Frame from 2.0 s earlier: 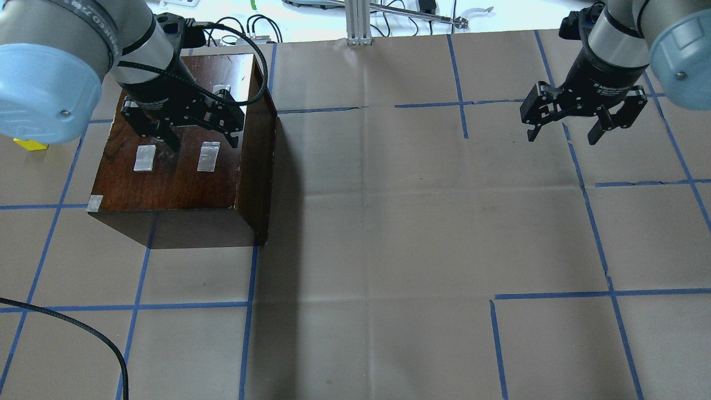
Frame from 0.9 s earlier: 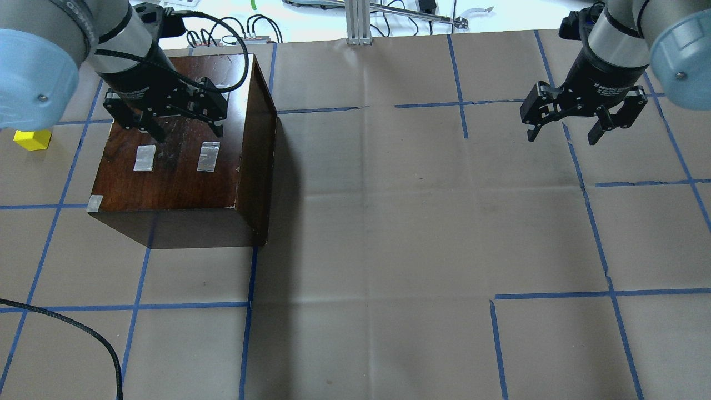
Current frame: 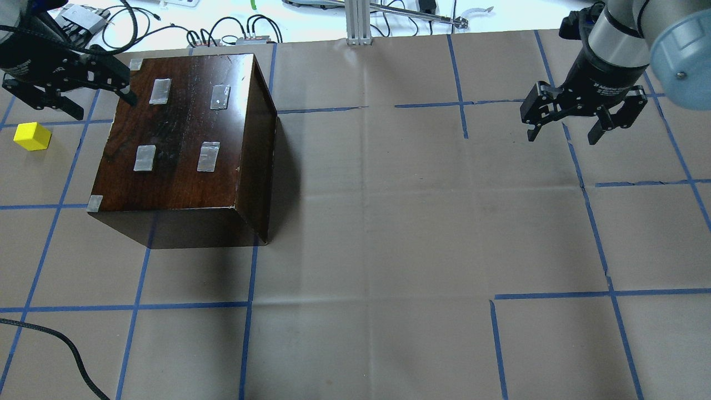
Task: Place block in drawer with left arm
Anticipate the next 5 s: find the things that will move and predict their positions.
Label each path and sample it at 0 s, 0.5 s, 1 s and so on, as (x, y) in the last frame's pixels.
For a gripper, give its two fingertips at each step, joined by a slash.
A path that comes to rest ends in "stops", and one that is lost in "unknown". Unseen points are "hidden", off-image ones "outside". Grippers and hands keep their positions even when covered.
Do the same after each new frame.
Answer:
robot's left gripper: (84, 115)/(132, 101) (43, 120)/(84, 105) (41, 130)/(76, 122) (56, 138)/(87, 134) (67, 142)/(98, 136) (81, 146)/(111, 139) (91, 146)/(119, 139) (92, 149)/(121, 142) (82, 148)/(111, 141) (58, 156)/(87, 147) (42, 160)/(73, 151)

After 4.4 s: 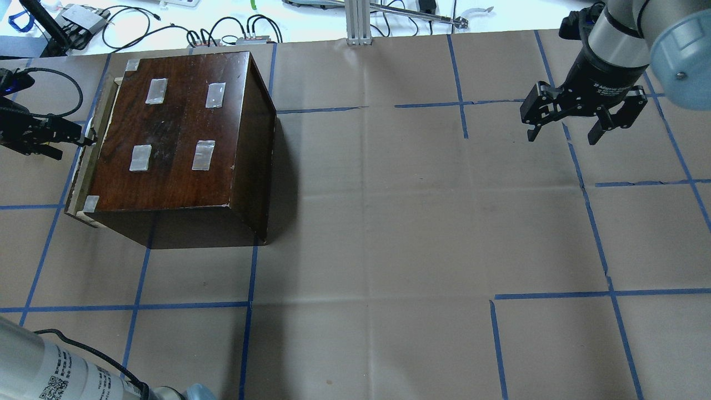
yellow block: hidden hidden hidden (32, 137) (31, 137) (30, 137) (30, 137) (30, 137) (30, 137) (23, 132) (13, 125)
light wooden drawer: (129, 151) (116, 152) (103, 152) (92, 152) (89, 152) stops
robot's left gripper: (60, 155)/(90, 146) (44, 160)/(75, 151) (33, 157)/(64, 149) (18, 160)/(49, 152) outside/(31, 148) outside/(7, 131) outside outside outside/(27, 118) (14, 135)/(45, 131) (22, 135)/(42, 133)

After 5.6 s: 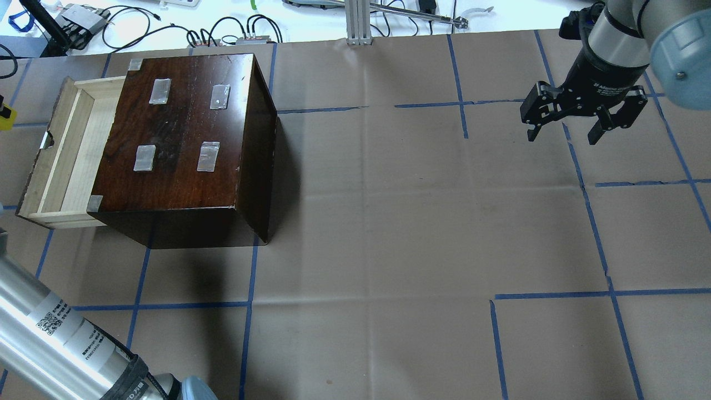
yellow block: (2, 118) (5, 129) (7, 140) (32, 145) (62, 154) (77, 161) (82, 165) stops
robot's left gripper: outside/(7, 115) outside outside/(2, 136) (23, 144)/(48, 139) (55, 153)/(80, 148) (71, 160)/(95, 156) (74, 162)/(98, 158) (56, 155)/(98, 148) (38, 145)/(83, 138) (50, 142)/(99, 129) (103, 145)/(155, 128)

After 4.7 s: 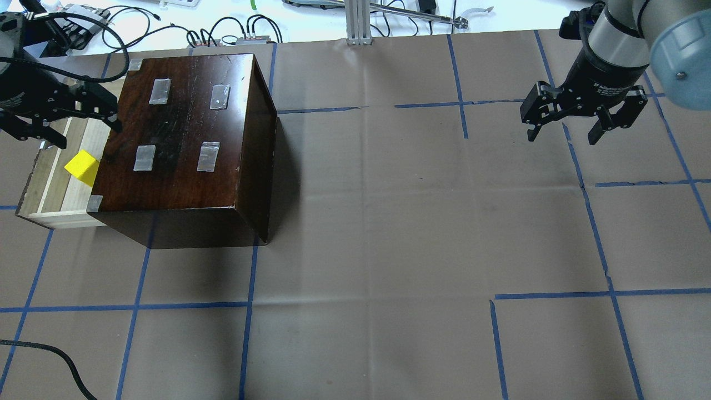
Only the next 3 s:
robot's left gripper: (68, 143)/(119, 128) (129, 148)/(182, 132) (165, 156)/(219, 149) (171, 156)/(224, 157) stops

